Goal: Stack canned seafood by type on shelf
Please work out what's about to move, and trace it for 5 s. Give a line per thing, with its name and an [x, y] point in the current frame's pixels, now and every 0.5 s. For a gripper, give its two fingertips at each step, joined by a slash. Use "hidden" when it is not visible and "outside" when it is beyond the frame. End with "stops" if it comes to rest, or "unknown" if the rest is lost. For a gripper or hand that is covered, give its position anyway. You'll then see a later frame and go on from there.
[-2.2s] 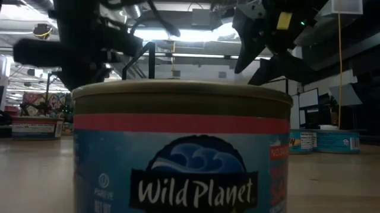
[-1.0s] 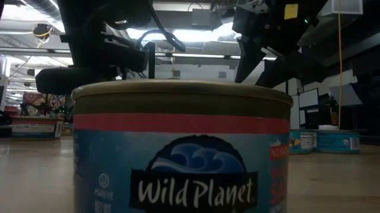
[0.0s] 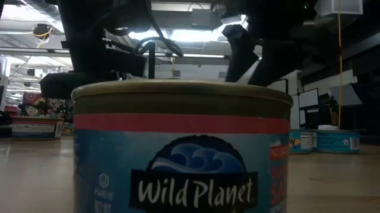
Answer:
red seafood can: hidden hidden hidden hidden hidden hidden hidden hidden hidden [163, 88] [189, 66]
robot's left gripper: [105, 130]/[104, 131] [101, 128]/[101, 128] [103, 124]/[103, 124] [116, 121]/[116, 121] [138, 115]/[138, 115] [143, 113]/[143, 113] [144, 113]/[144, 113] [160, 97]/[160, 97] [160, 94]/[160, 94] [150, 65]/[152, 52] [145, 10]/[144, 2]
robot's right gripper: [243, 93]/[226, 83] [210, 75]/[195, 65] [178, 128]/[163, 106] [158, 119]/[146, 96] [155, 126]/[147, 101] [164, 133]/[155, 108] [167, 134]/[156, 108] [167, 132]/[157, 106] [165, 126]/[160, 112] [173, 110]/[169, 96] [203, 79]/[198, 67]

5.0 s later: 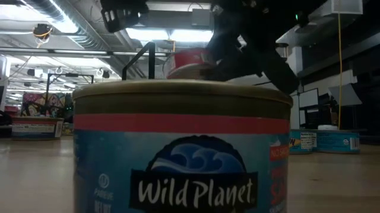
red seafood can: [189, 66] [197, 60] [185, 75] [184, 79] [183, 84] hidden hidden hidden hidden hidden hidden
robot's right gripper: [203, 79]/[198, 67] [205, 65]/[202, 55] [192, 84]/[190, 77] [190, 88]/[188, 82] [189, 97]/[187, 90] [192, 101]/[188, 91] [196, 104]/[192, 91] [200, 106]/[197, 94] [194, 103]/[193, 91] [198, 105]/[196, 93] [198, 104]/[194, 93]

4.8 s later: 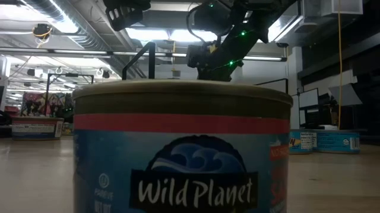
robot's left gripper: [147, 7]/[147, 4] [147, 7]/[147, 4] [147, 7]/[147, 4] [153, 3]/outside outside outside [248, 2]/outside [243, 13]/[244, 6] stops
robot's right gripper: [197, 105]/[194, 93] [198, 105]/[194, 93] [201, 92]/[196, 83] [234, 69]/[224, 64] [280, 52]/[265, 50] [306, 83]/[288, 77] [316, 101]/[291, 101] [327, 132]/[295, 125] [312, 142]/[298, 137] [302, 136]/[297, 134] [296, 131]/[296, 131]

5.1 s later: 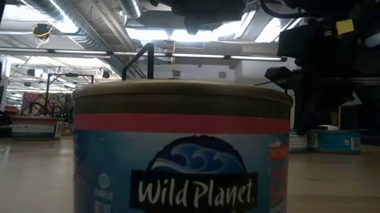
light blue tuna can: [283, 141] [283, 141] [275, 137] hidden hidden hidden [201, 80] hidden hidden hidden hidden
robot's left gripper: [242, 15]/[243, 8] [242, 15]/[243, 7] [242, 12]/[243, 4] outside outside outside outside stops
robot's right gripper: [296, 131]/[296, 131] [295, 130]/[295, 130] [283, 122]/[283, 122] [267, 110]/[267, 110] [245, 99]/[245, 99] [223, 71]/[223, 71] [207, 75]/[207, 75] [189, 81]/[189, 81] [180, 89]/[180, 89] [177, 84]/[177, 84] [177, 85]/[176, 83]

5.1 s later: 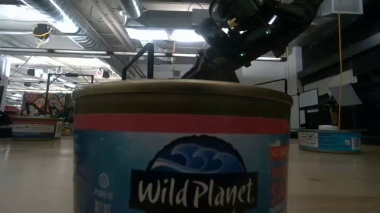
robot's right gripper: [177, 85]/[176, 82] [190, 84]/[189, 81] [256, 109]/[248, 105] [275, 127]/[264, 122] [273, 138]/[262, 132] [269, 137]/[266, 135] [268, 135]/[268, 135] [261, 122]/[261, 122] [251, 103]/[251, 103] [244, 80]/[244, 80] [226, 62]/[226, 62]

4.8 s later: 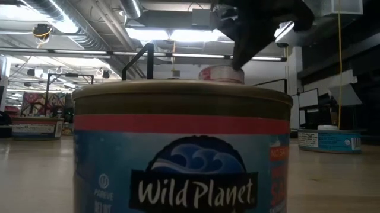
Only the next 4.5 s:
pink and white seafood can: [221, 78] [206, 73] [194, 75] [188, 78] hidden hidden hidden hidden hidden hidden
robot's right gripper: [234, 66]/[234, 66] [215, 63]/[215, 63] [203, 64]/[203, 64] [195, 79]/[195, 79] [196, 83]/[196, 83] [197, 84]/[195, 82] [201, 83]/[197, 79] [223, 63]/[218, 59] [301, 60]/[291, 66] [369, 111]/[350, 113]

